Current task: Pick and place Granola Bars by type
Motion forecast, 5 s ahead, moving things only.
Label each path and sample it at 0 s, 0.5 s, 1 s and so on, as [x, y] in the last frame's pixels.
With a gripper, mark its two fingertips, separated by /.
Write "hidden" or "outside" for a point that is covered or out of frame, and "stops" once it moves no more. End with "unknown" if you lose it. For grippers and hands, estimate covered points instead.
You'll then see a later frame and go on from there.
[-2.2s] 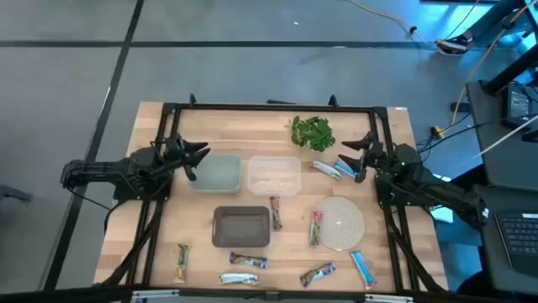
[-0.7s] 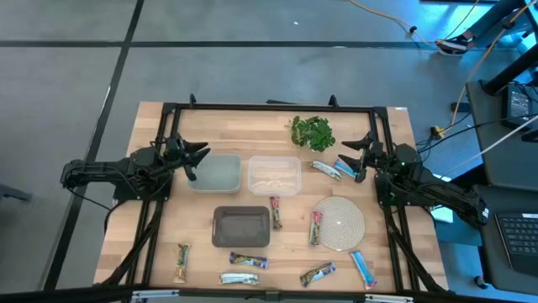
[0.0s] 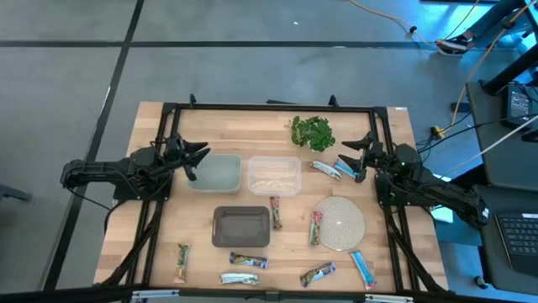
robot's left gripper: [208, 144]/[210, 149] [208, 144]/[210, 149] [208, 144]/[210, 149] [208, 144]/[210, 149] [208, 144]/[210, 149] [208, 144]/[210, 149] [208, 144]/[210, 149] [205, 139]/[207, 145] [221, 135]/[223, 140] [211, 159]/[214, 164] [201, 193]/[205, 198]
robot's right gripper: [338, 155]/[342, 143] [338, 155]/[342, 143] [338, 155]/[342, 143] [338, 155]/[342, 143] [340, 151]/[343, 141] [341, 149]/[344, 139] [341, 147]/[345, 137] [341, 146]/[346, 136] [343, 140]/[349, 131] stops

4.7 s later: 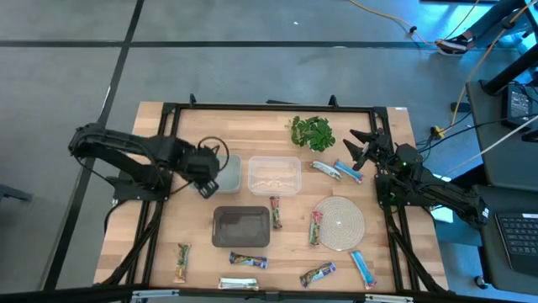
robot's left gripper: [203, 177]/[207, 182] [198, 199]/[202, 203] [196, 199]/[202, 205] [196, 193]/[207, 204] [189, 205]/[201, 215] [180, 231]/[194, 238] [180, 252]/[195, 258] [173, 256]/[188, 260] [177, 252]/[191, 258] stops

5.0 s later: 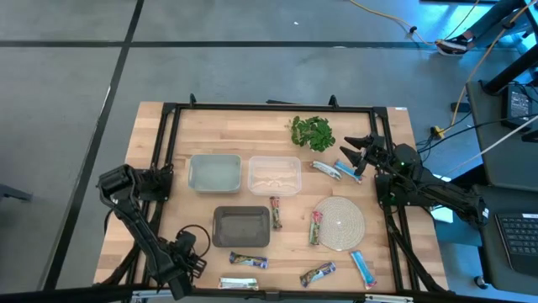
robot's left gripper: [179, 253]/[189, 258] [183, 253]/[187, 255] [193, 221]/[197, 223] [207, 167]/[210, 170] [222, 159]/[224, 162] [221, 162]/[222, 166] [221, 167]/[223, 170] [225, 164]/[226, 168] [225, 163]/[227, 169] [239, 176]/[241, 183] [244, 182]/[245, 190]

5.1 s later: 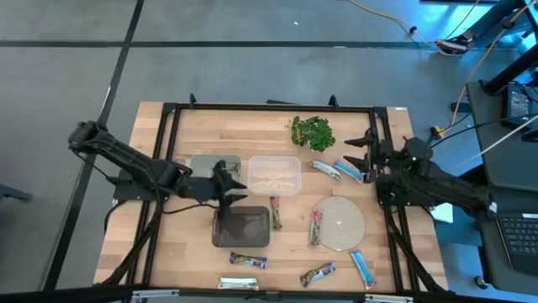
red and green granola bar: [276, 213] [276, 213] [276, 213] [276, 213] [276, 213] [277, 213] [278, 212] [281, 211] [284, 211] [279, 192] [276, 174]
robot's right gripper: [343, 156]/[344, 142] [319, 181]/[315, 165] [297, 205]/[288, 192] [287, 215]/[277, 204] [282, 220]/[273, 210] [282, 220]/[272, 211] [286, 220]/[277, 210] [286, 218]/[281, 212] [288, 217]/[286, 214] [281, 194]/[279, 191] [273, 177]/[272, 173]

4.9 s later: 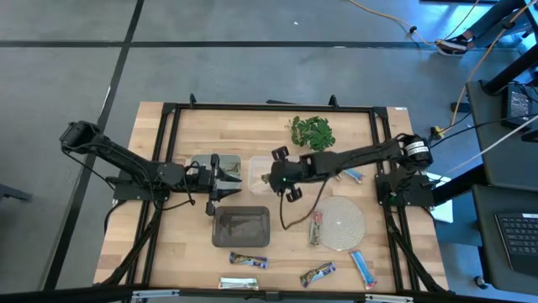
red and green granola bar: [276, 174] [276, 173] [274, 173] [271, 178] [267, 182] stops
robot's left gripper: [243, 182]/[242, 190] [242, 182]/[242, 189] [242, 181]/[242, 189] [242, 181]/[242, 189] [242, 181]/[242, 189] [247, 196]/[245, 204] [265, 236]/[262, 245] [269, 253]/[264, 266] [266, 245]/[261, 266] [265, 256]/[260, 275] [259, 259]/[255, 277]
robot's right gripper: [275, 177]/[274, 173] [271, 171]/[271, 168] [274, 175]/[273, 171] [275, 176]/[273, 170] [284, 172]/[283, 162] [312, 174]/[313, 164] [314, 175]/[316, 165] [310, 178]/[312, 167] stops

